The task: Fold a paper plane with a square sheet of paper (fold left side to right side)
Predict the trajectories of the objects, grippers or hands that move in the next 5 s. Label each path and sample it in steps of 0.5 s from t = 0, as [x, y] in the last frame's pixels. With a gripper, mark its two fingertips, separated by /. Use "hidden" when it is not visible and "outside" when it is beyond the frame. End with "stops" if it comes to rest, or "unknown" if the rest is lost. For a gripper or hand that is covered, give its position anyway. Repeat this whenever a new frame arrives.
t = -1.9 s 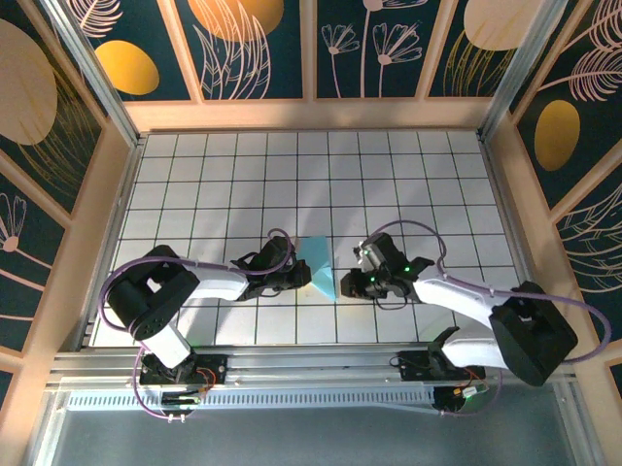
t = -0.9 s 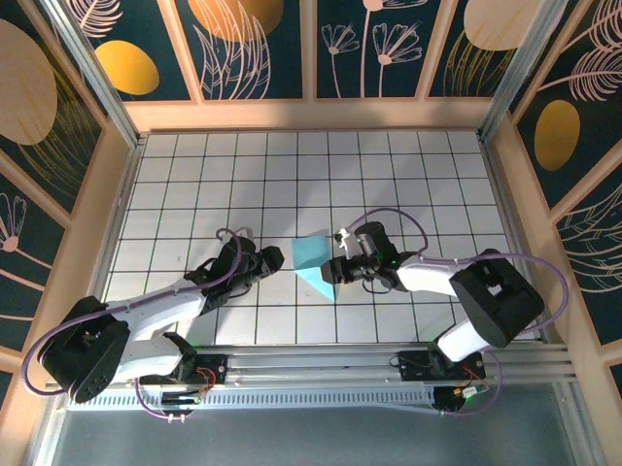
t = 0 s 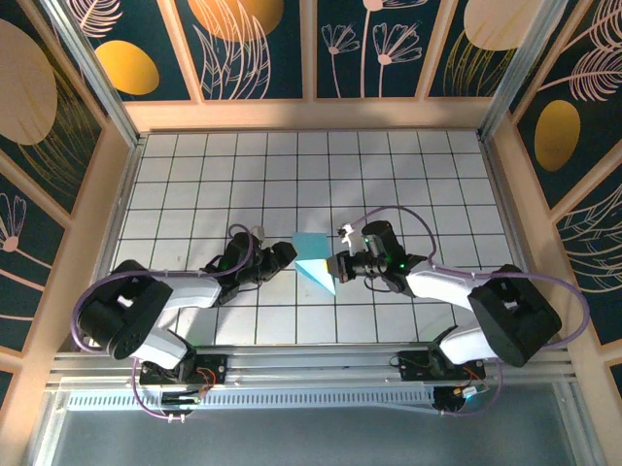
robot's left gripper: [283, 262]/[295, 252] [299, 254]/[306, 248] [304, 250]/[304, 250] [306, 251]/[306, 251] [309, 250]/[309, 250] [309, 250]/[309, 250] [309, 249]/[309, 249] [309, 250]/[310, 249] [295, 244]/[303, 237] [273, 250]/[285, 244] [284, 268]/[295, 263]
robot's right gripper: [325, 264]/[325, 264] [327, 265]/[327, 265] [331, 264]/[337, 262] [325, 262]/[338, 258] [315, 288]/[333, 280] [319, 285]/[333, 278] [321, 284]/[331, 279] [325, 284]/[329, 282] [328, 283]/[328, 283] [328, 282]/[328, 282] [327, 291]/[327, 291]

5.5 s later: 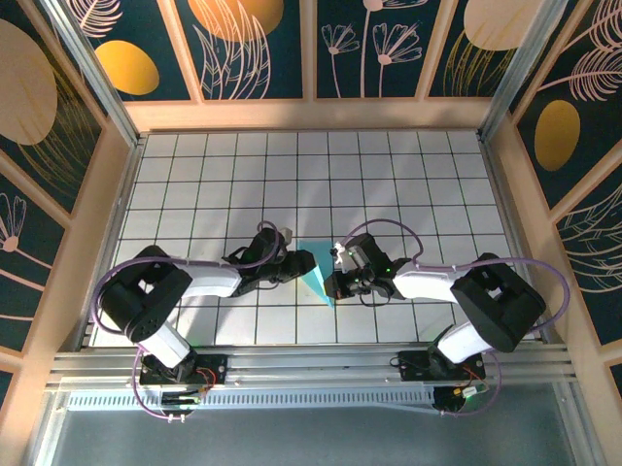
robot's right gripper: [325, 290]/[325, 290] [324, 289]/[324, 289] [324, 290]/[325, 289] [325, 276]/[334, 275] [321, 277]/[329, 277] [319, 273]/[324, 273] [323, 271]/[323, 271] [326, 270]/[326, 270] [329, 270]/[329, 270] stops

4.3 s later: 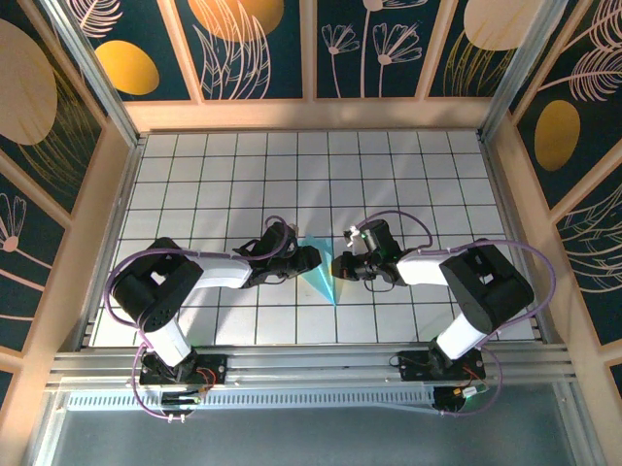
robot's left gripper: [306, 265]/[318, 260] [306, 265]/[318, 260] [306, 265]/[318, 260] [306, 265]/[318, 260] [306, 265]/[318, 259] [301, 264]/[315, 259] [315, 253]/[319, 251] [321, 258]/[324, 257] stops

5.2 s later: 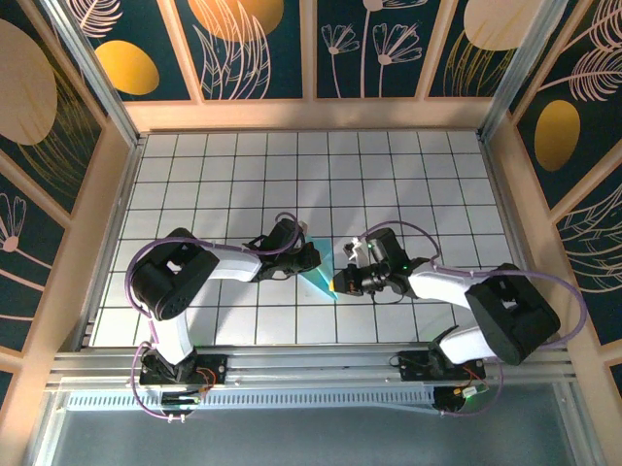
robot's right gripper: [331, 288]/[331, 288] [326, 292]/[326, 292] [325, 295]/[325, 295] [327, 297]/[327, 297] [327, 298]/[327, 298] [328, 299]/[328, 299] [328, 300]/[328, 300] [333, 308]/[333, 308] [328, 288]/[328, 288] stops

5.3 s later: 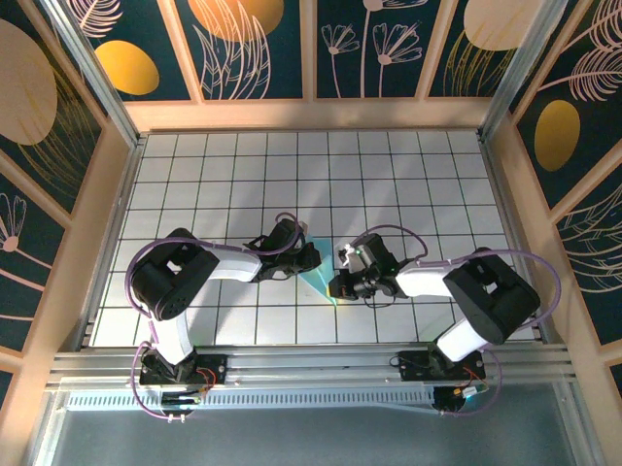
robot's right gripper: [328, 293]/[328, 293] [329, 291]/[329, 291] [329, 298]/[329, 298] [329, 299]/[329, 299] [333, 307]/[334, 307] [327, 288]/[328, 288] stops

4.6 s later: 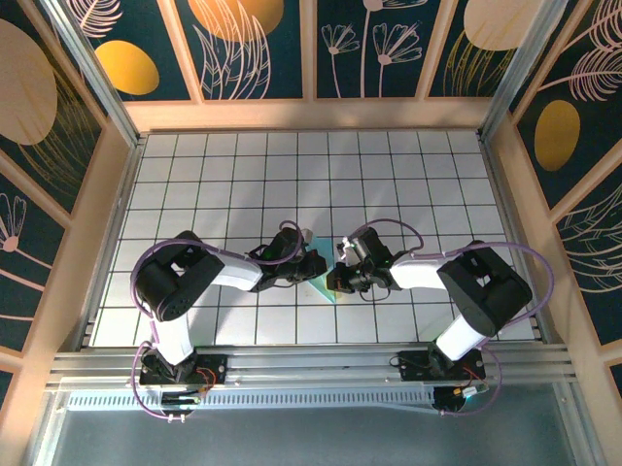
robot's left gripper: [325, 267]/[325, 267] [322, 261]/[323, 261] [317, 247]/[317, 247] [310, 234]/[311, 234] [288, 216]/[289, 215] [318, 247]/[318, 247] stops
robot's right gripper: [328, 287]/[328, 287] [328, 286]/[328, 286] [327, 285]/[327, 285] [327, 284]/[327, 284] [326, 283]/[327, 283] [327, 283]/[327, 283] [326, 283]/[326, 283] [327, 277]/[327, 277] [318, 266]/[318, 266] [318, 271]/[318, 271] [323, 280]/[323, 280]

